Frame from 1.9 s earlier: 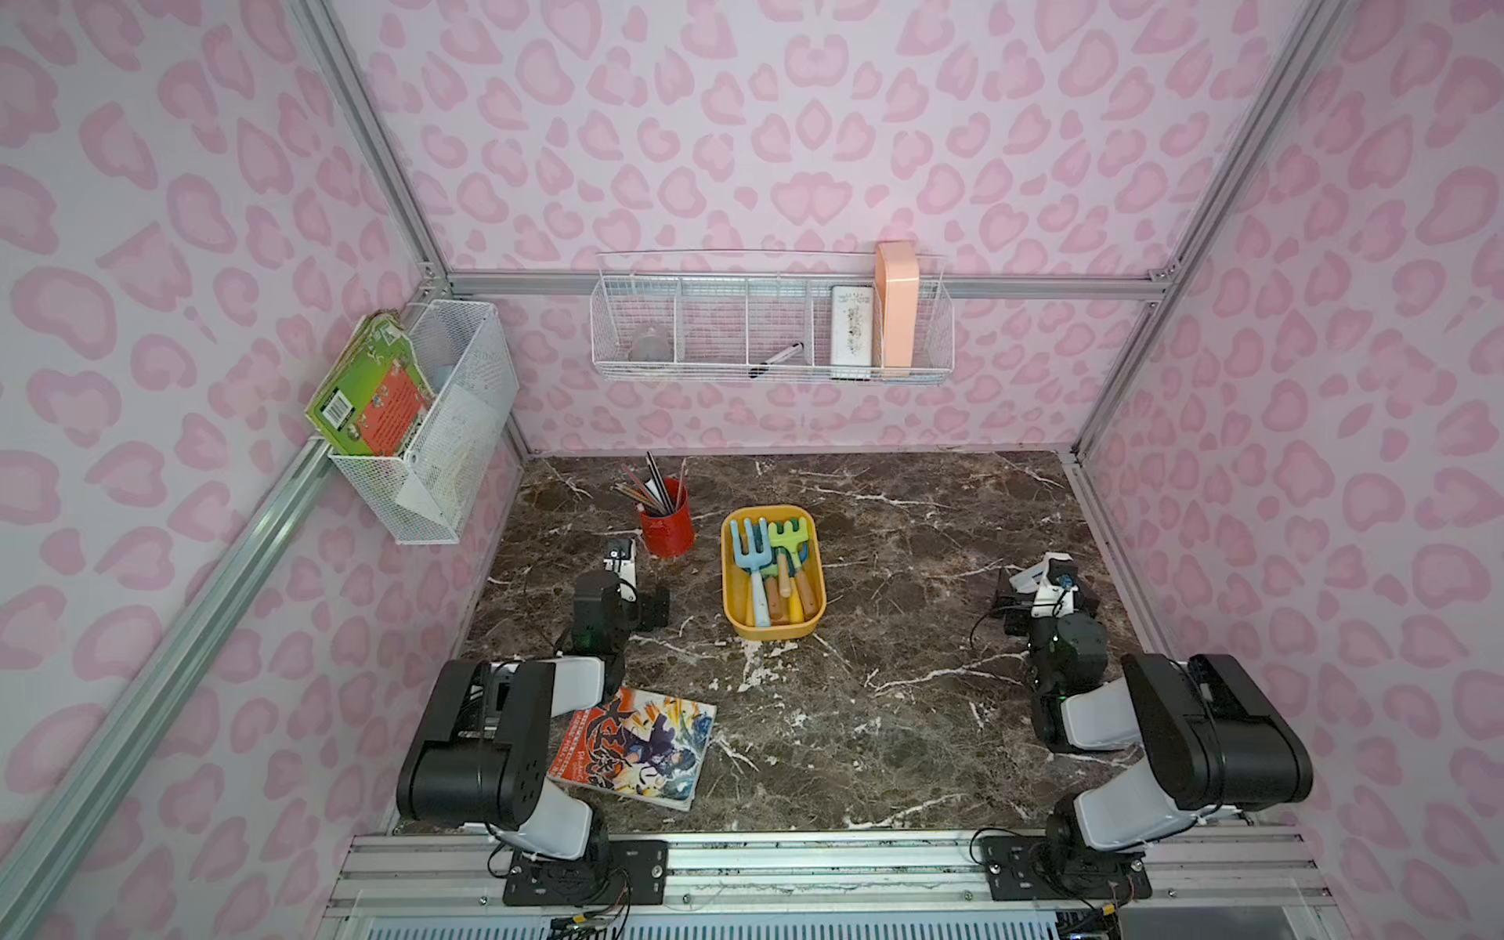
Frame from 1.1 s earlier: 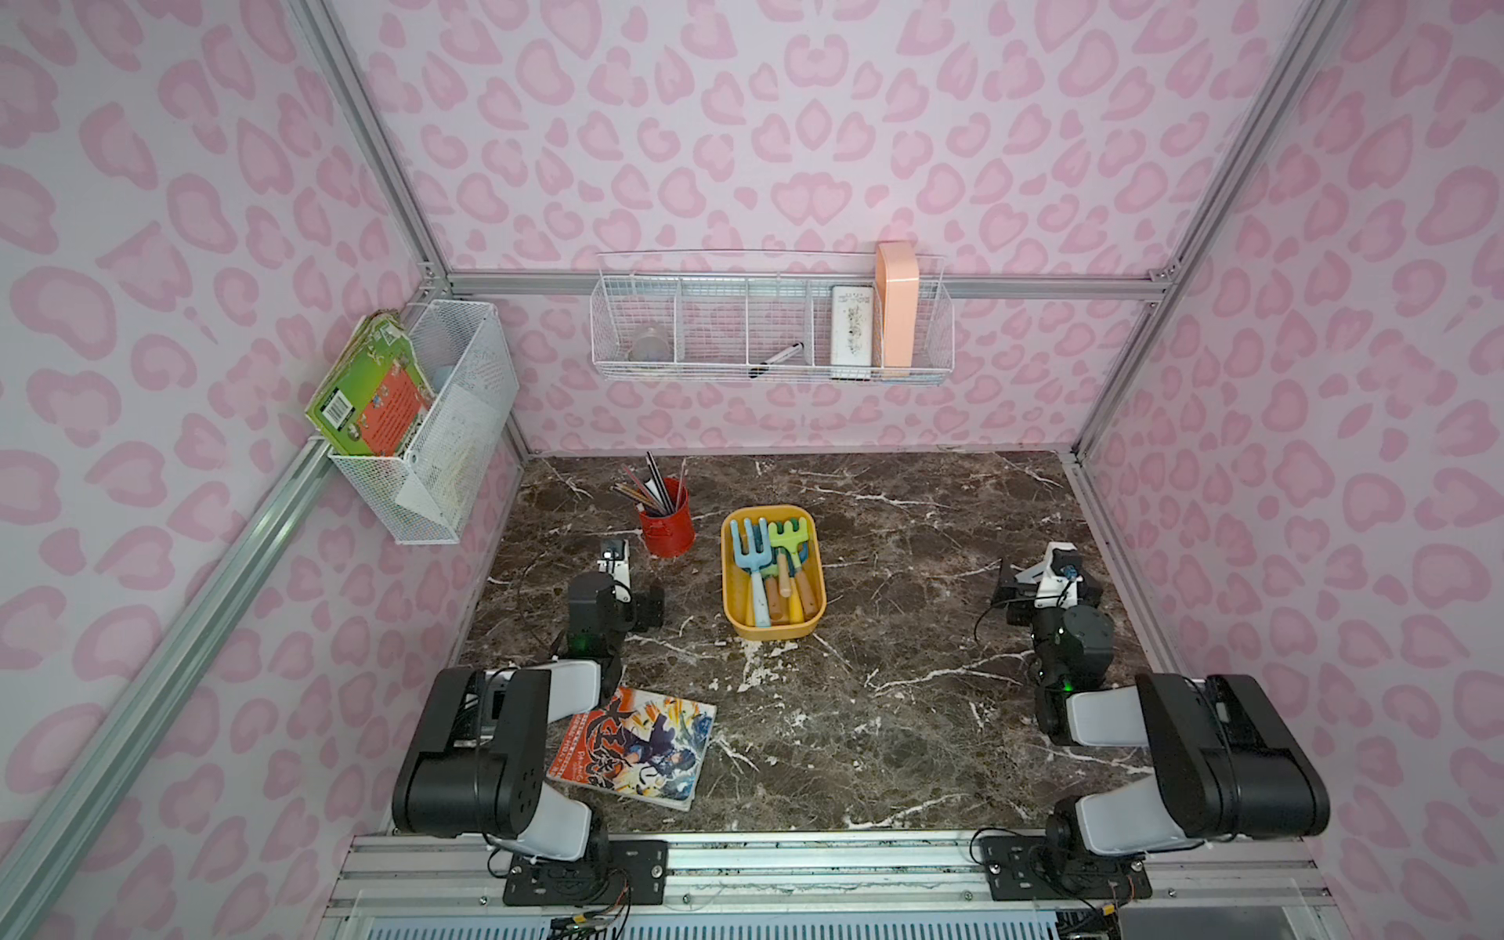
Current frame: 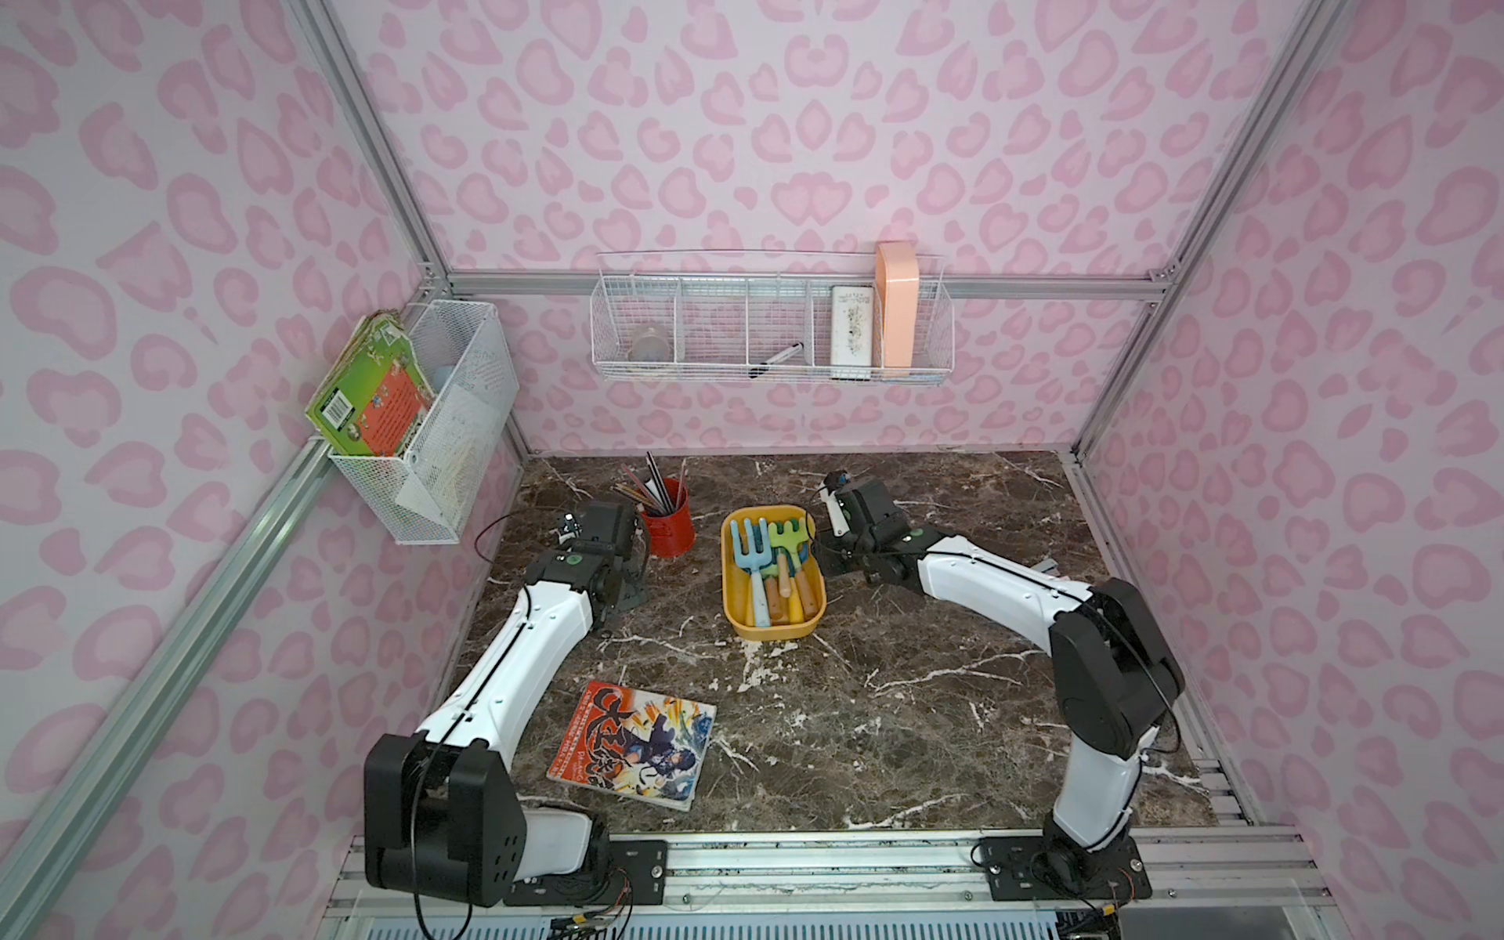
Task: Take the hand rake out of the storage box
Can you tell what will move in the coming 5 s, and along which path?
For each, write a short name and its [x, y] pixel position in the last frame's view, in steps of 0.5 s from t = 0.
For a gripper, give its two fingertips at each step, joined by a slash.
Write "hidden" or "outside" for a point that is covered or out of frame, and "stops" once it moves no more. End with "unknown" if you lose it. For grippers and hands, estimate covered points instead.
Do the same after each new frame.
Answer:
yellow storage box: [771, 571] [771, 571] [789, 584] [828, 595] stops
light blue hand fork: [754, 569] [754, 569] [772, 582] [809, 590] [815, 595] [815, 595] [815, 595] [814, 594] [812, 591] [831, 575] [908, 568]
lime rake with wooden handle: [792, 564] [792, 564] [810, 573] [849, 586] stops
blue rake with yellow handle: [752, 576] [752, 576] [767, 589] [804, 597] stops
dark green rake with wooden handle: [778, 566] [778, 566] [795, 577] [833, 585] stops
lime fork with wooden handle: [771, 576] [771, 576] [788, 589] [823, 600] stops
blue rake with yellow handle: [790, 573] [790, 573] [807, 585] [847, 597] stops
robot's left gripper: [566, 613]/[622, 592] [571, 617]/[626, 597] [577, 612]/[633, 594] [600, 602]/[656, 588] [600, 597]/[656, 582] [601, 602]/[657, 587] [600, 601]/[656, 586] [600, 594]/[656, 579] [602, 591]/[658, 576] stops
robot's right gripper: [812, 548]/[831, 544] [811, 561]/[819, 560] [833, 568]/[834, 568] [875, 590]/[877, 591] [873, 578]/[890, 580] [810, 588]/[832, 585] [809, 603]/[826, 601] [809, 602]/[817, 601] [807, 603]/[811, 603] [820, 577]/[825, 578] [905, 588]/[910, 588]

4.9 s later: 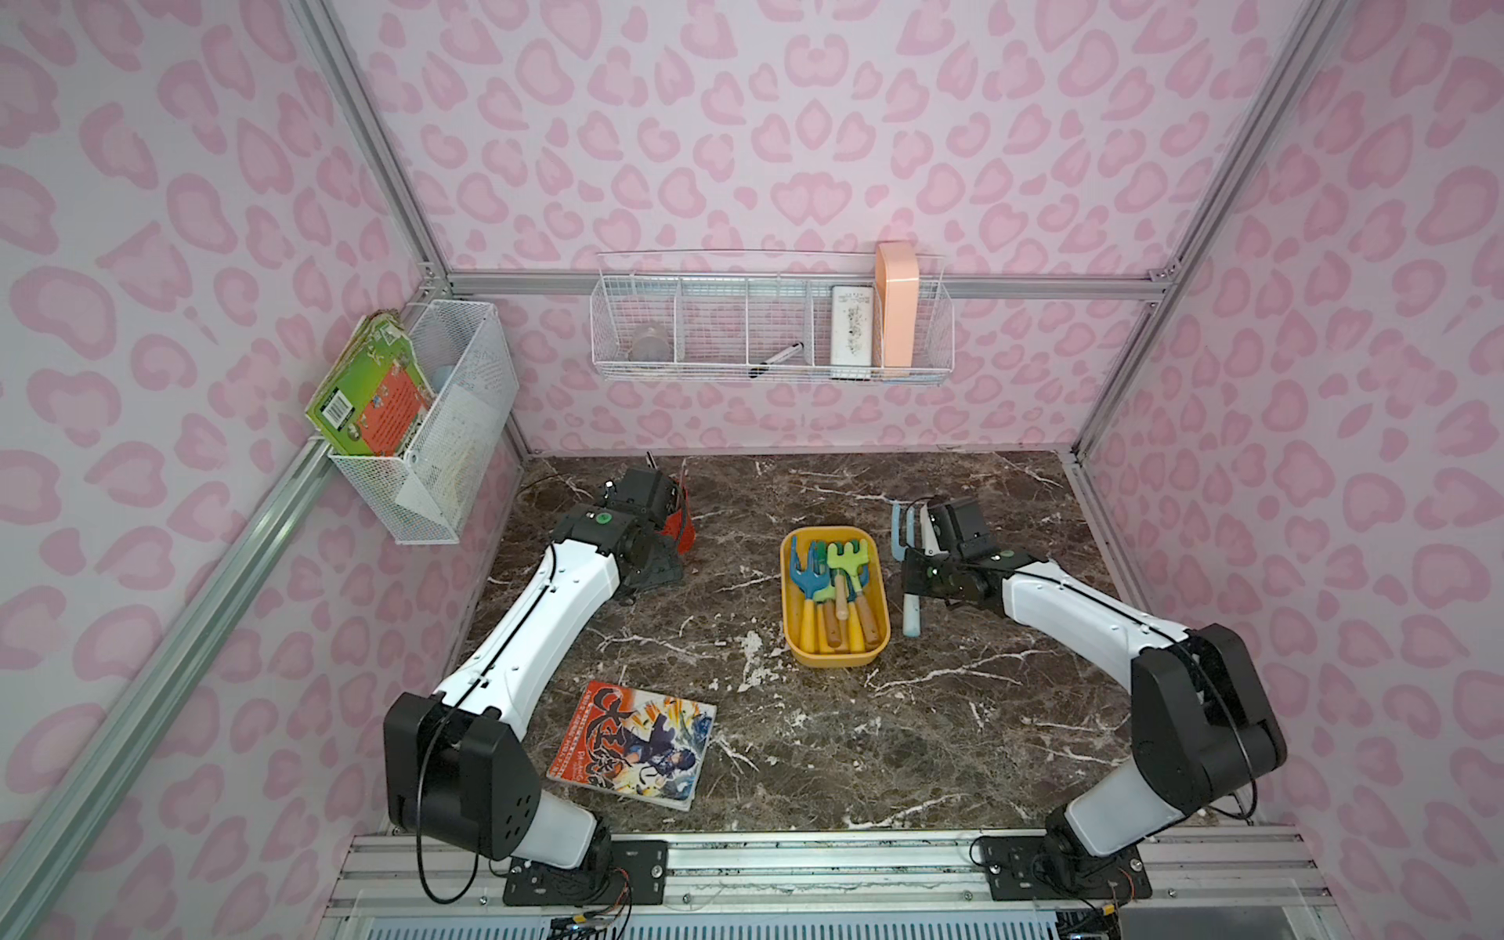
light blue hand fork: [909, 564] [902, 585] [898, 597] stops
lime rake with wooden handle: [855, 590] [855, 590] [855, 590] [855, 590] [855, 590] [855, 590] [855, 590] [855, 583] [899, 589] [945, 600] [938, 597]
robot's right gripper: [902, 574]/[907, 575] [896, 604]/[900, 604] [886, 600]/[899, 602] [879, 566]/[899, 566] [824, 583]/[843, 581] [847, 584]/[862, 583] [844, 579]/[859, 578] [847, 576]/[854, 575] [903, 553]/[910, 553] [937, 596]/[943, 596] [930, 590]/[937, 590]

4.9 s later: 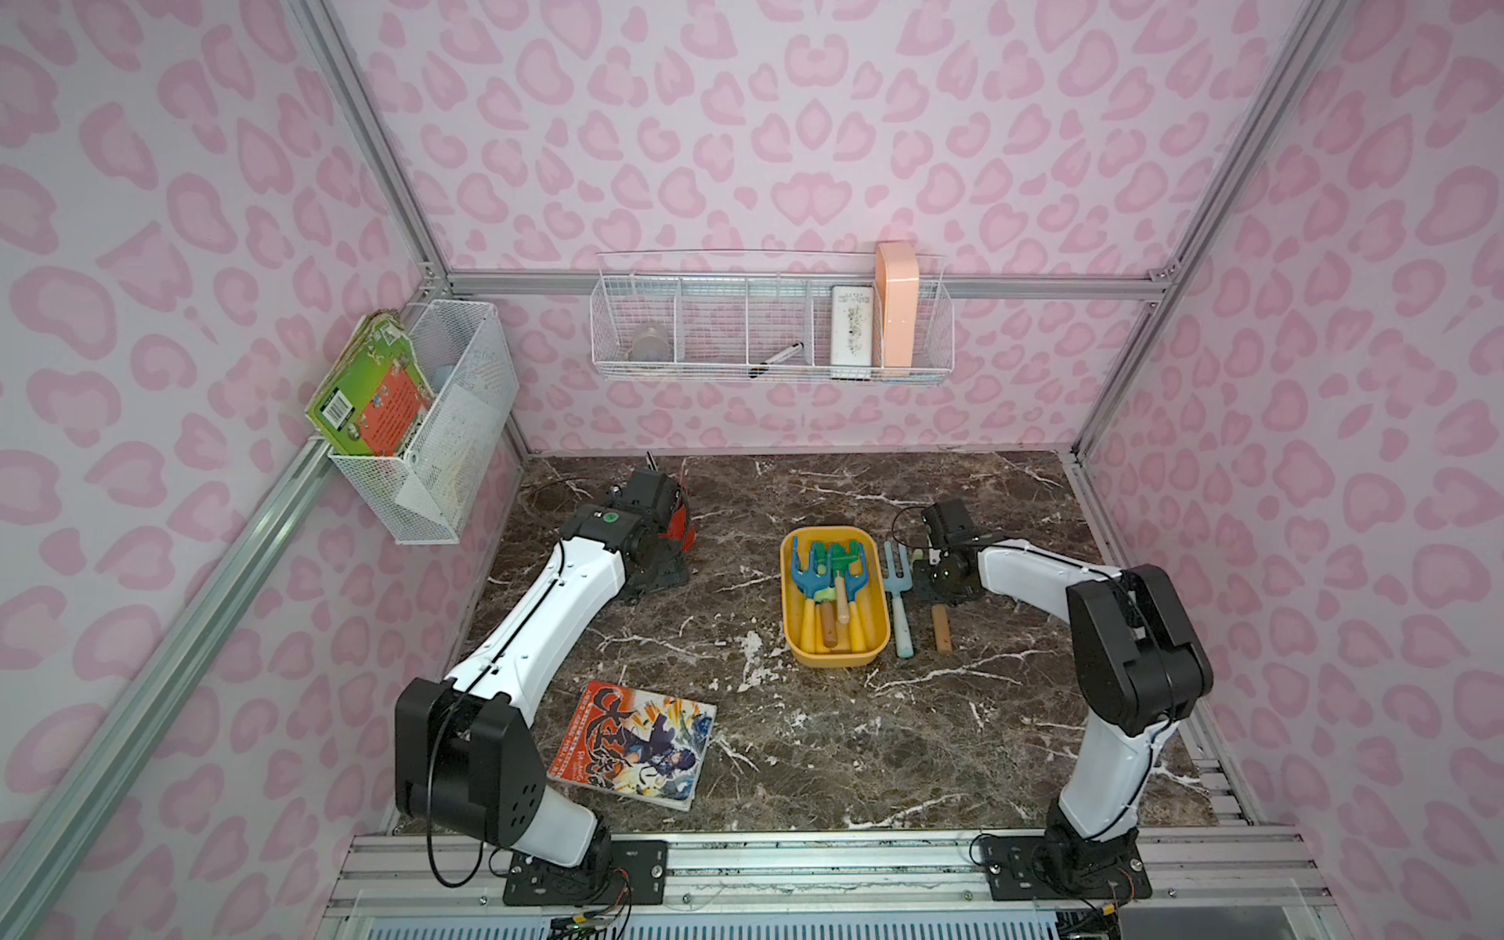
blue rake with yellow handle: [808, 597] [808, 597] [808, 597] [808, 597] [808, 597] [808, 597] [809, 596] [829, 583] [954, 557] [997, 585] [988, 597]
robot's right gripper: [929, 590]/[936, 590] [928, 587]/[939, 587] [912, 560]/[930, 559] [807, 564]/[826, 562] [795, 597]/[810, 597] [799, 607]/[814, 608] [802, 606]/[812, 606] [813, 575]/[821, 576] [952, 559]/[960, 559] [990, 584]/[998, 584] [981, 598]/[988, 598]

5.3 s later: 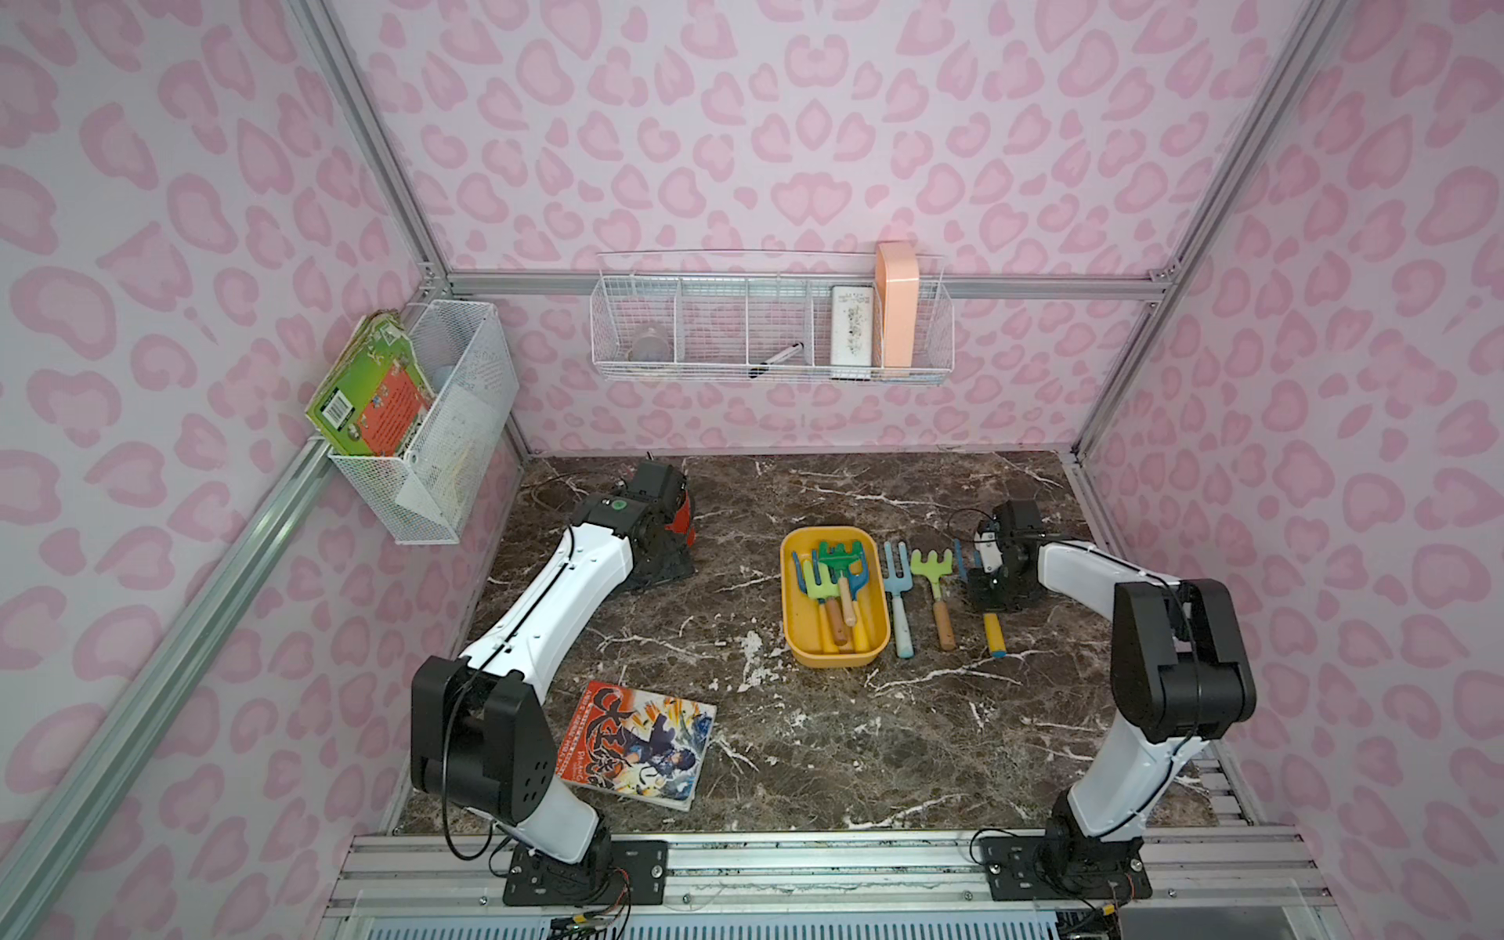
robot's left gripper: [620, 585]/[673, 569] [620, 585]/[674, 570] [710, 577]/[761, 574] [818, 595]/[850, 596] [834, 600]/[858, 601] [838, 599]/[859, 599] [842, 597]/[855, 597] [834, 567]/[849, 568] [836, 585]/[860, 586] [837, 590]/[850, 591] [840, 565]/[850, 566]
robot's right gripper: [978, 603]/[986, 603] [975, 605]/[988, 605] [964, 575]/[986, 576] [958, 595]/[980, 599] stops

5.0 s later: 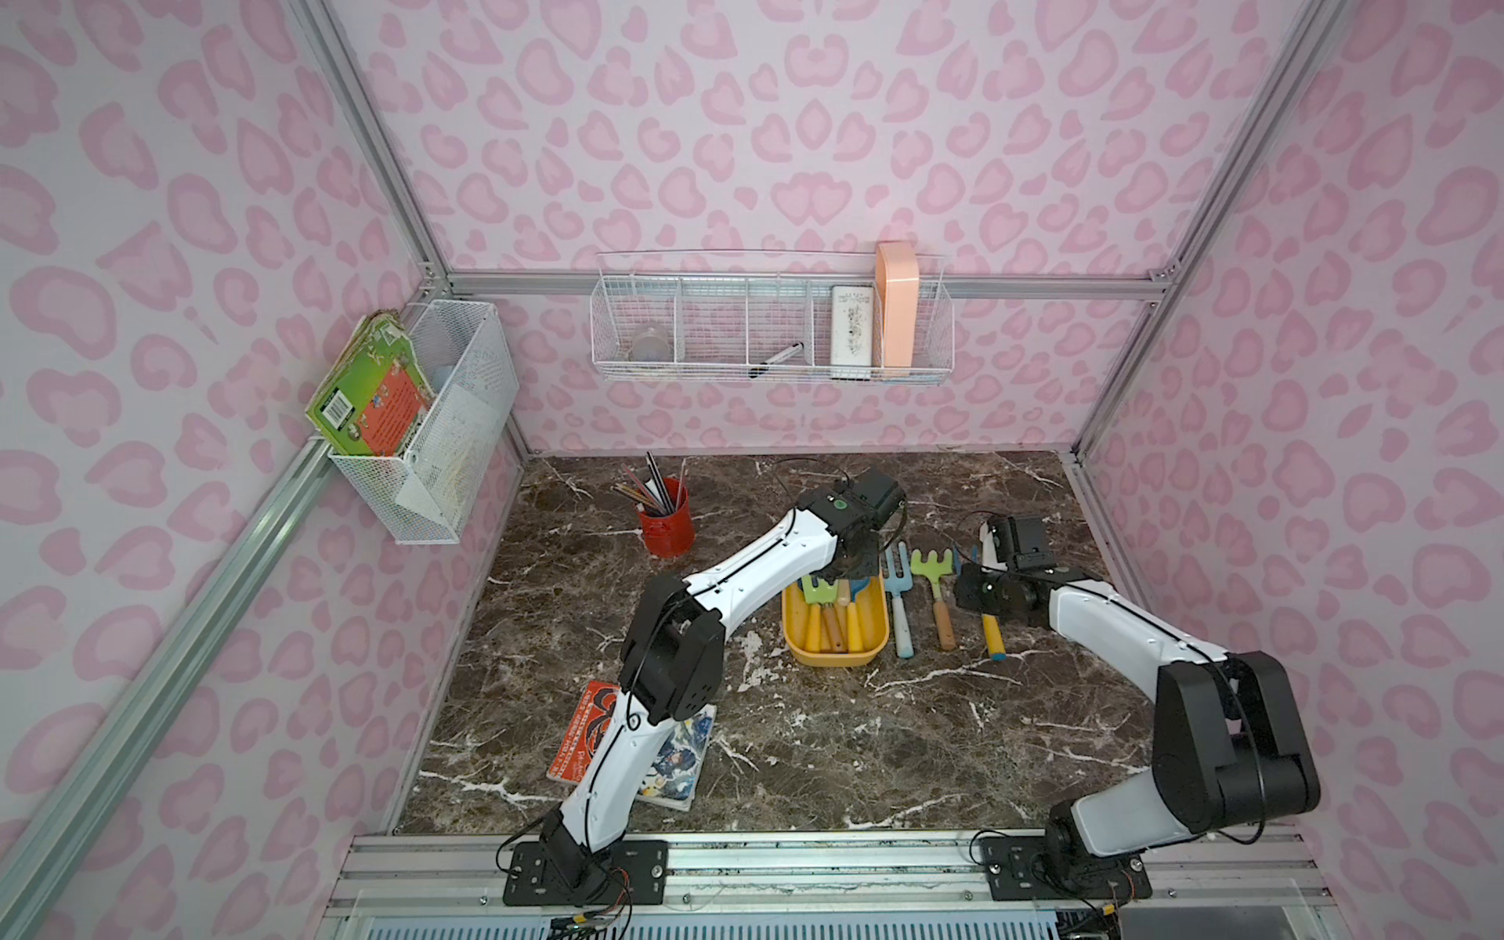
dark green rake with wooden handle: [841, 566] [767, 576] [757, 591] stops
robot's left gripper: [840, 565]/[850, 566] [756, 575]/[766, 575] [758, 603]/[767, 602] [758, 609]/[768, 608] [750, 606]/[768, 605] [805, 592]/[827, 590] [820, 611]/[839, 610] [818, 611]/[836, 611] [817, 609]/[833, 610] [804, 616]/[822, 618] [807, 629]/[825, 630]

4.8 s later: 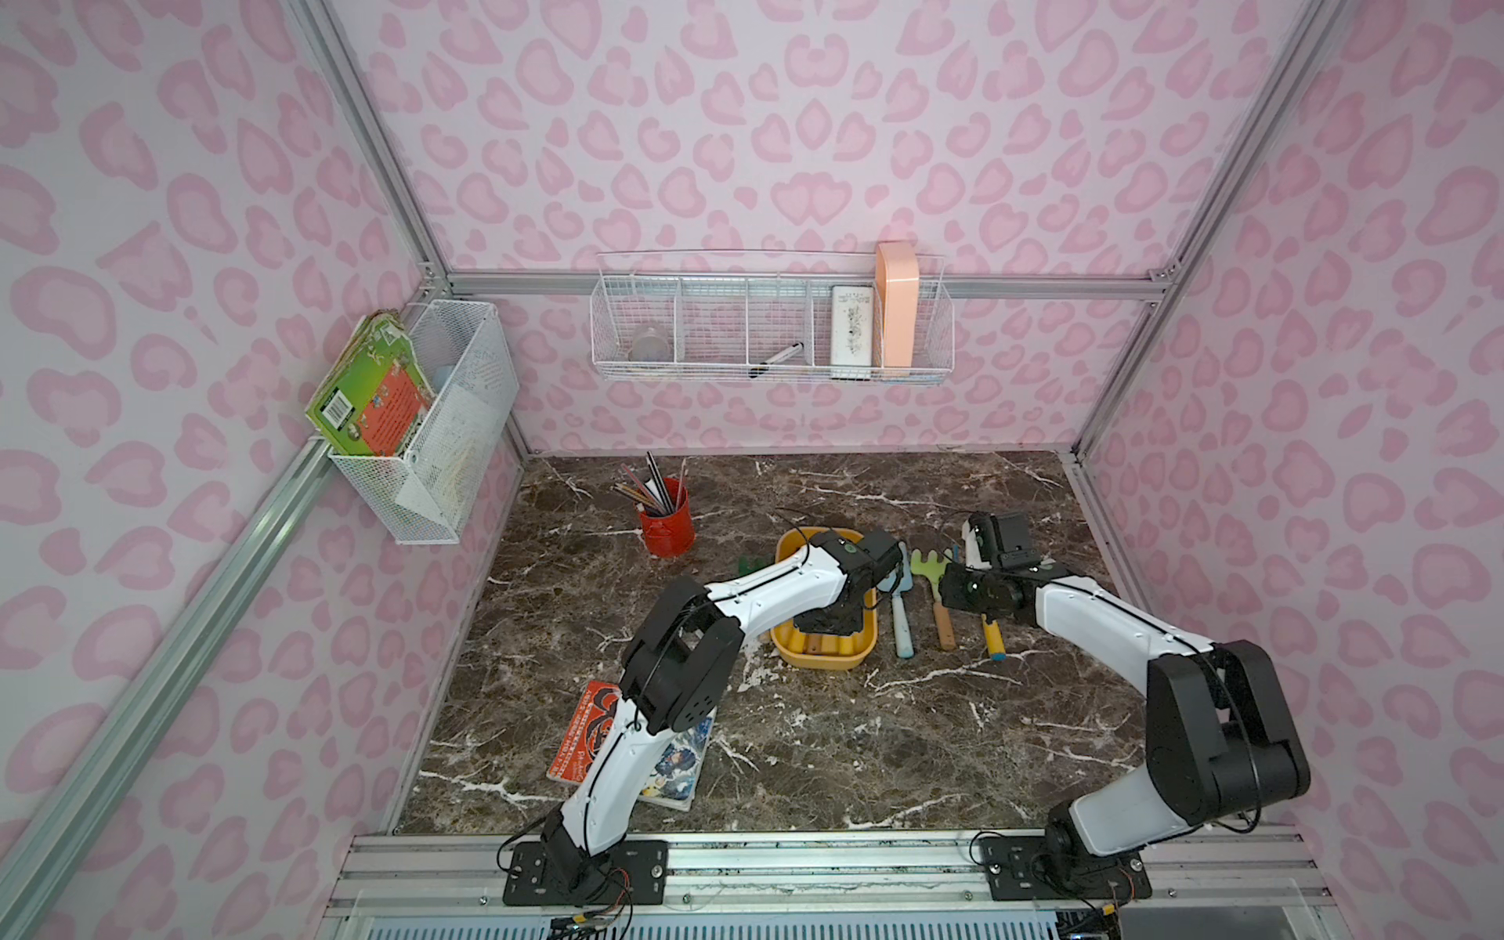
lime fork with wooden handle: [818, 604] [821, 587] [776, 584] [716, 592] stops
robot's left gripper: [808, 624]/[828, 625] [809, 621]/[823, 622] [765, 579]/[779, 578] [709, 617]/[723, 616] [717, 619]/[731, 617] [706, 603]/[728, 601] [699, 589]/[722, 587] [714, 580]/[737, 578] [734, 577]/[757, 575] [798, 588]/[821, 587] [802, 615]/[822, 615]
robot's right gripper: [939, 588]/[961, 592] [940, 590]/[961, 593] [936, 588]/[958, 591] [928, 582]/[949, 585] [929, 578]/[951, 581] [875, 576]/[897, 575] [867, 593]/[874, 593] [879, 592]/[882, 592] [867, 587]/[874, 588] [904, 553]/[922, 558] [918, 568]/[938, 573]

